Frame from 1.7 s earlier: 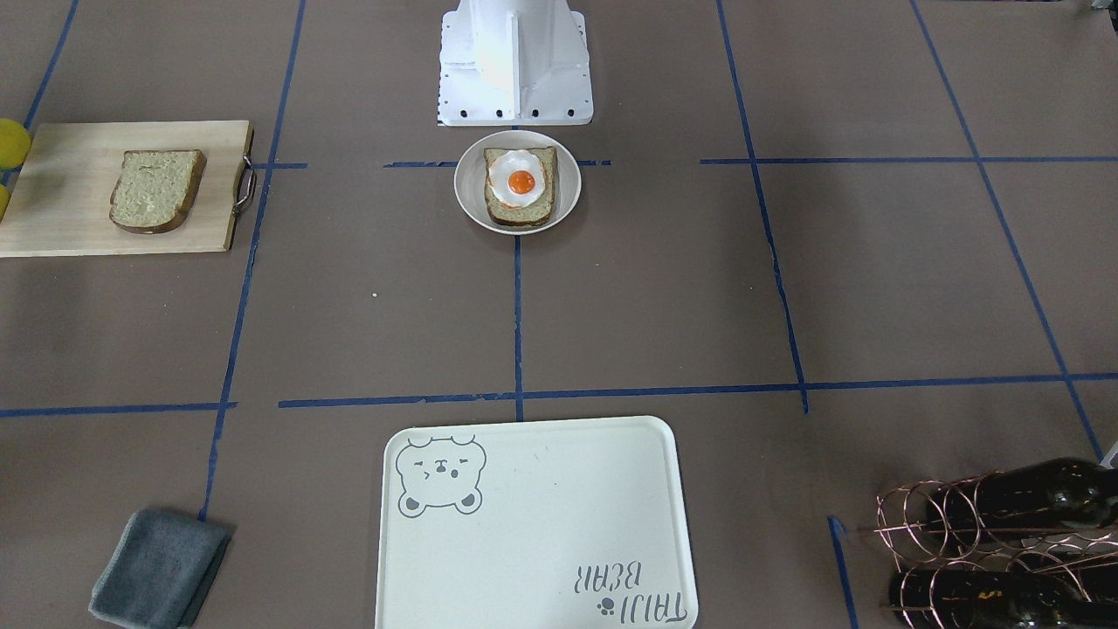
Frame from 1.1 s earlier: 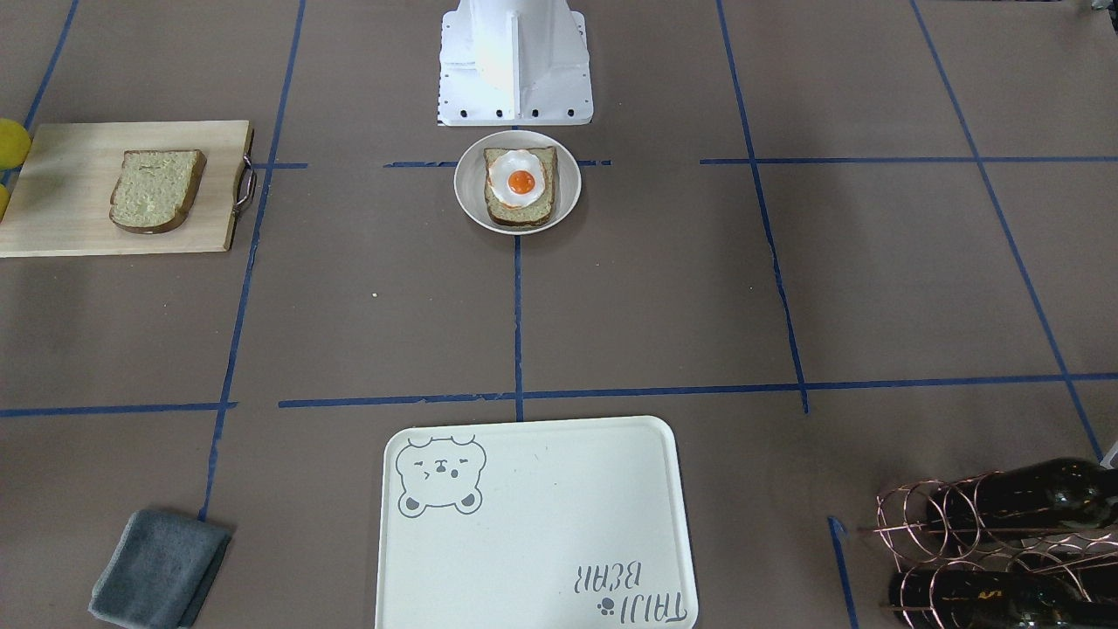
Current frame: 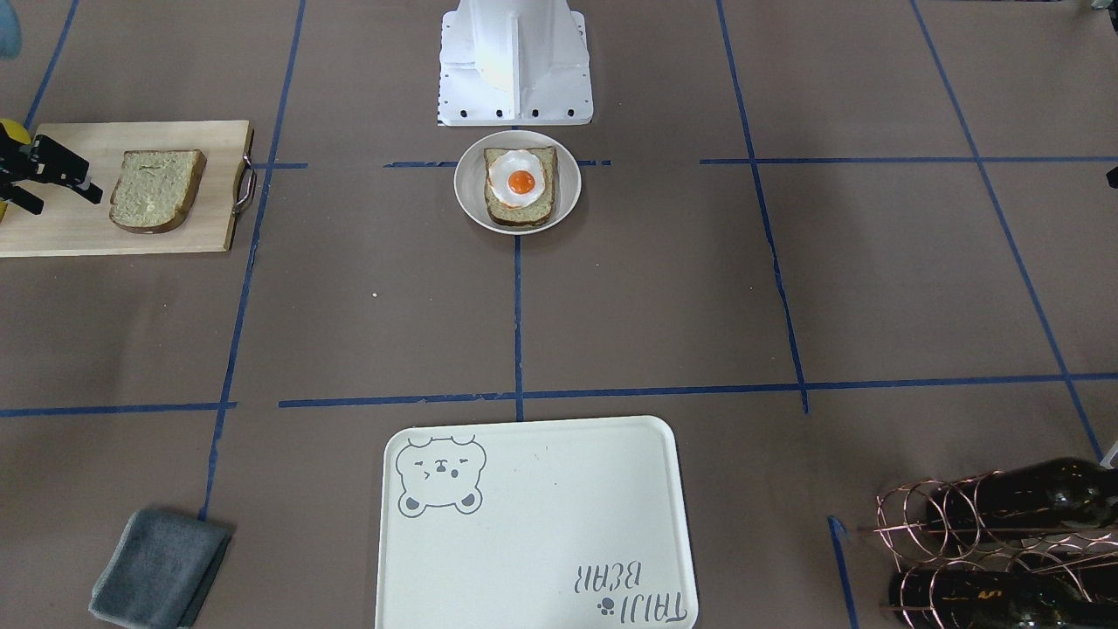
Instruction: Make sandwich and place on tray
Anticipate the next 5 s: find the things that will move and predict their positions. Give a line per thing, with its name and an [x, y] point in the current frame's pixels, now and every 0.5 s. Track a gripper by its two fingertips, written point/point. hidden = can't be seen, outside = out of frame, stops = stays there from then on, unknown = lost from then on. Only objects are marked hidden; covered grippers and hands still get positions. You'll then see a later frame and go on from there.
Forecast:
plain bread slice: [156, 190] [156, 190] [156, 190] [162, 190] [176, 188] [189, 186] [250, 181] [378, 171] [493, 166] [519, 176] [519, 176]
robot's left gripper: outside/[1106, 184] outside/[1093, 187] outside/[1091, 185] outside/[1090, 185] outside/[1090, 187] outside/[1090, 187] outside/[1090, 186] outside/[1090, 185] outside/[1091, 186] outside/[1090, 185] [1052, 233]/[997, 203]
robot's right gripper: [96, 200]/[42, 210] [131, 186]/[84, 193] [141, 191]/[102, 195] [131, 195]/[118, 196] [133, 192]/[126, 193] [137, 189]/[133, 189] [203, 182]/[201, 183] [352, 168]/[349, 170] [469, 172]/[466, 173] [489, 181]/[487, 182] [482, 173]/[459, 184]

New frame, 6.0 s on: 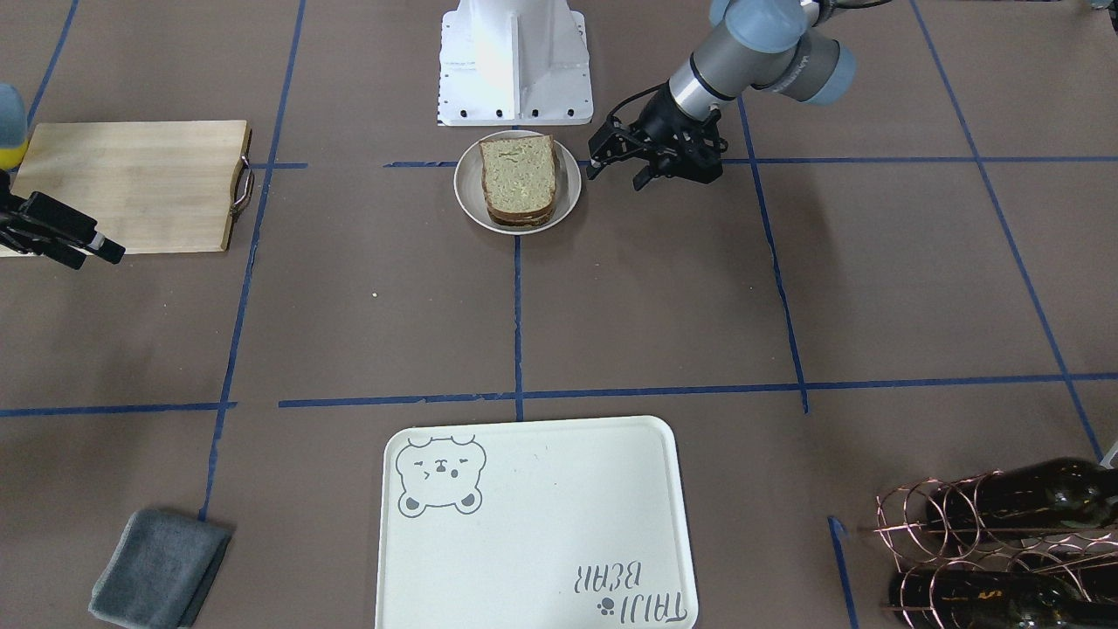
plain bread slice: [519, 176] [519, 176] [519, 176] [519, 176] [519, 176] [509, 176] [490, 175] [494, 238] [507, 332] [520, 409] [532, 485]
white round plate: [517, 182] [517, 182] [517, 182] [517, 182] [517, 182] [509, 181] [495, 180] [500, 245] [512, 338] [522, 410] [533, 482]
bread slice with egg topping: [519, 185] [519, 185] [519, 185] [519, 185] [519, 185] [511, 185] [496, 184] [500, 247] [511, 336] [521, 406] [530, 475]
robot's left gripper: [632, 188]/[589, 178] [600, 179]/[557, 175] [591, 181]/[565, 180] [588, 181]/[565, 180] [584, 179]/[563, 177] [570, 173]/[565, 173] [551, 166]/[548, 165] [558, 220]/[555, 220] [569, 322]/[567, 323] [579, 426]/[577, 428] [581, 460]/[580, 462]

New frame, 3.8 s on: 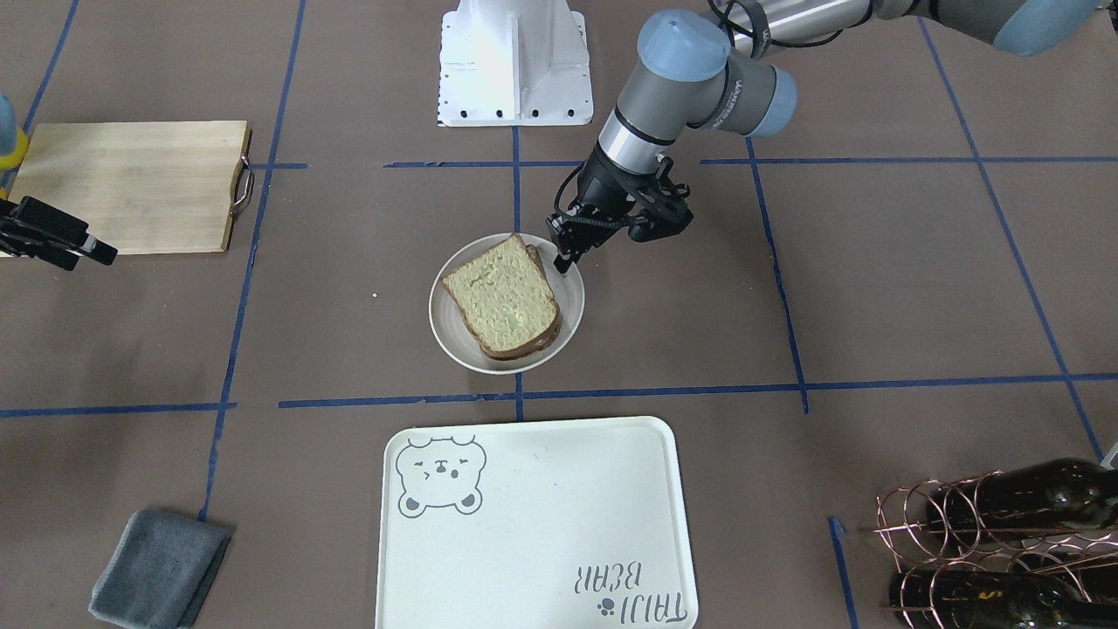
plain bread slice: [501, 297] [514, 373] [526, 450] [539, 526] [540, 534] stops
white round plate: [507, 304] [517, 376] [528, 449] [539, 521] [539, 528] stops
bread slice with egg topping: [507, 304] [516, 373] [526, 443] [536, 512] [535, 520] stops
robot's left gripper: [562, 272]/[560, 273] [573, 384]/[570, 385] [581, 453]/[579, 456] [579, 459]/[577, 462] [585, 452]/[573, 466] [647, 421]/[634, 430] [820, 375]/[803, 376] [1026, 330]/[1001, 325] outside/[1113, 247] outside/[1116, 205] outside/[1109, 191]
robot's right gripper: [114, 258]/[78, 264] [118, 258]/[81, 266] [124, 254]/[86, 264] [124, 253]/[86, 263] [124, 246]/[87, 257] [67, 264]/[31, 271] outside outside outside outside outside

